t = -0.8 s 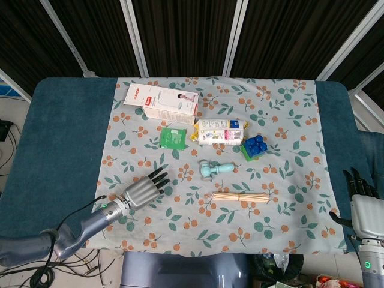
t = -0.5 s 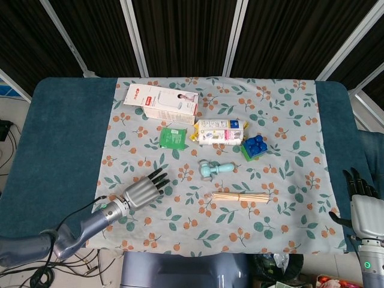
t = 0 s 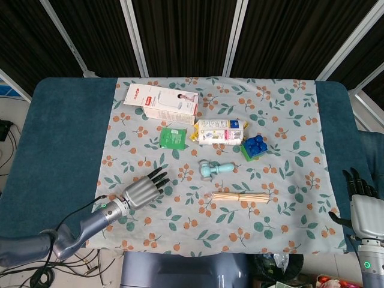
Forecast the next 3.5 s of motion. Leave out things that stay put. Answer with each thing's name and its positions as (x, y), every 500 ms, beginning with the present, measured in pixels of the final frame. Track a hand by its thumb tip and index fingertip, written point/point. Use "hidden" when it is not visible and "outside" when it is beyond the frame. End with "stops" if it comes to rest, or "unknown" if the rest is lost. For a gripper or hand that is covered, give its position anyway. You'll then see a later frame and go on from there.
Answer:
left robot hand: (163, 191)/(169, 179) (163, 192)/(170, 180) (163, 192)/(170, 181) (163, 192)/(169, 181) (163, 191)/(169, 180) (162, 187)/(168, 176) (161, 174)/(167, 161) (159, 163)/(166, 149)

